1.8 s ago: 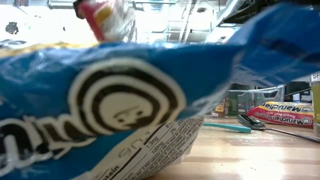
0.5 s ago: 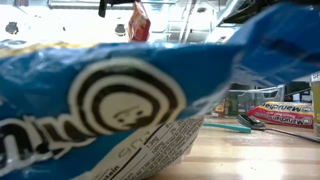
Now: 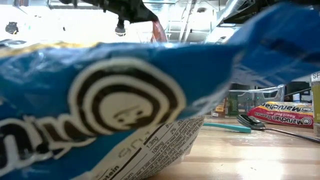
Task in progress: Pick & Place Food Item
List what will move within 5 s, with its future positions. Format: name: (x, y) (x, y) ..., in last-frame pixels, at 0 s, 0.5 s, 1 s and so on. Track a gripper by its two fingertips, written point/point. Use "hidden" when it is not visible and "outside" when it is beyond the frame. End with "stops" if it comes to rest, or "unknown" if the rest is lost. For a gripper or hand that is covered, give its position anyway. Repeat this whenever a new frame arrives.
robot's left gripper: (156, 20)/(156, 20) (156, 48)/(156, 48) (151, 58)/(151, 58) (146, 65)/(146, 65) (149, 67)/(149, 67) (151, 71)/(151, 70) (158, 72)/(160, 69) (156, 51)/(158, 45) (142, 5)/outside outside outside

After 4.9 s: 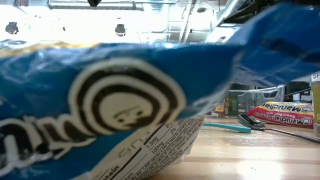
robot's left gripper: outside outside (117, 14)/(117, 13) (116, 47)/(116, 47) outside outside outside outside outside stops
robot's right gripper: (221, 20)/(221, 20) (222, 22)/(222, 22) (222, 23)/(222, 23) (222, 23)/(222, 23) (222, 23)/(222, 23) (223, 21)/(223, 21) (240, 10)/(240, 10) (291, 21)/(291, 21) outside outside outside

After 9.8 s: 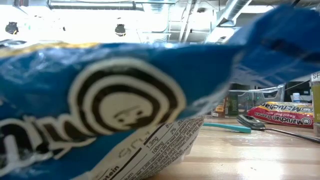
spice jar with gold lid: hidden hidden hidden (248, 14) (247, 23) (248, 33) hidden hidden hidden hidden (246, 81)
robot's right gripper: outside outside outside outside/(250, 8) (230, 21)/(244, 26) (233, 33)/(248, 36) (230, 48)/(244, 49) (230, 53)/(245, 53) (227, 49)/(242, 50) (228, 51)/(243, 51) (242, 75)/(257, 74)

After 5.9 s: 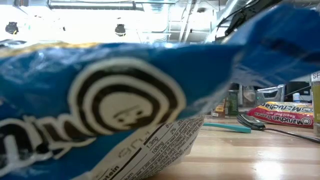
spice jar with gold lid: (247, 95) (245, 98) (244, 99) (243, 100) (241, 100) stops
robot's right gripper: (238, 90)/(254, 90) (235, 95)/(252, 95) (233, 94)/(251, 94) (234, 94)/(251, 95) (233, 94)/(249, 94) (231, 81)/(247, 82) (231, 55)/(246, 62) (232, 31)/(247, 45) (245, 11)/(257, 32) outside/(298, 22) outside

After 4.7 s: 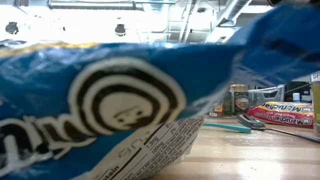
robot's right gripper: outside/(314, 22) outside (310, 9)/outside outside (305, 23)/outside (313, 31)/outside (319, 40)/outside outside outside (319, 85)/outside outside

